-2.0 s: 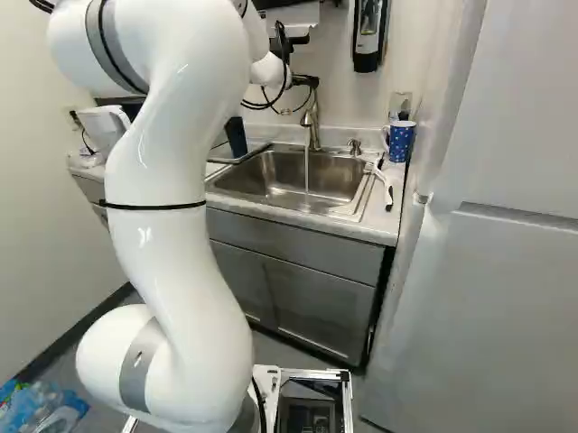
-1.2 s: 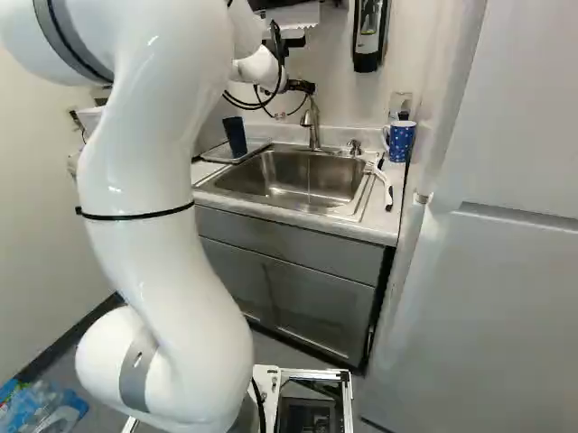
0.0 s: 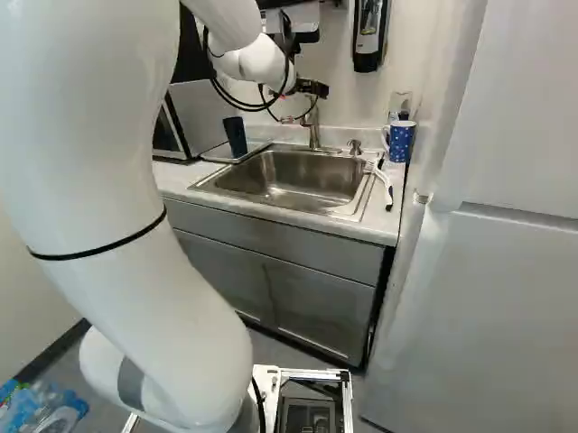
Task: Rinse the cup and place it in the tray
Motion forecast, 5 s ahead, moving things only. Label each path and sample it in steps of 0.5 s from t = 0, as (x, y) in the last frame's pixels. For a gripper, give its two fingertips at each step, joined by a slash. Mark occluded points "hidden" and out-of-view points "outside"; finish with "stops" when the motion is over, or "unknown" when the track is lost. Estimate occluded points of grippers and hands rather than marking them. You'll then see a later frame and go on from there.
metal faucet handle: (312, 101) (312, 101) (312, 101) (312, 101) (312, 101) (312, 101) (311, 100) (310, 100) (311, 100) (316, 99) (325, 99)
black robot gripper: (283, 96)/(324, 97) (284, 107)/(326, 108) (283, 121)/(326, 123) (278, 138)/(321, 140) (273, 156)/(316, 158) stops

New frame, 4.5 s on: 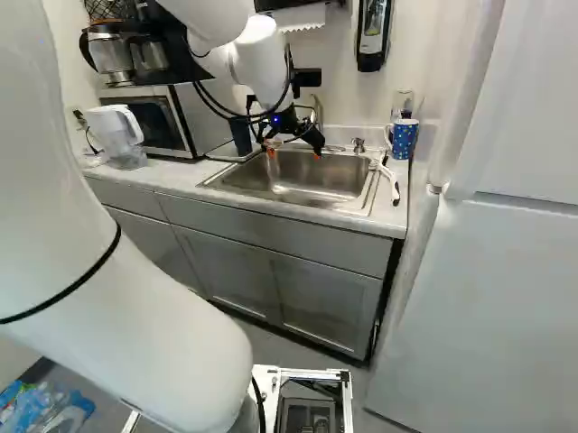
metal faucet handle: (316, 99) (325, 99) (333, 98) (330, 97) (313, 97) (297, 97) (290, 97) stops
black robot gripper: (273, 156)/(316, 158) (273, 156)/(316, 158) (273, 156)/(316, 158) (273, 156)/(316, 158) (273, 156)/(316, 158) (273, 156)/(316, 158) (272, 157)/(316, 158) (272, 158)/(316, 160) (271, 159)/(315, 161) (269, 163)/(314, 166) (267, 171)/(311, 173)

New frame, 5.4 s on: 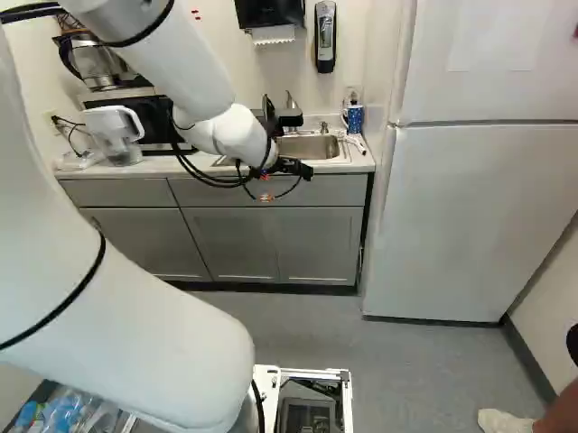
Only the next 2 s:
black robot gripper: (265, 178)/(308, 179) (258, 188)/(302, 189) (252, 196)/(296, 198) (247, 203)/(292, 205) (245, 207)/(289, 208)

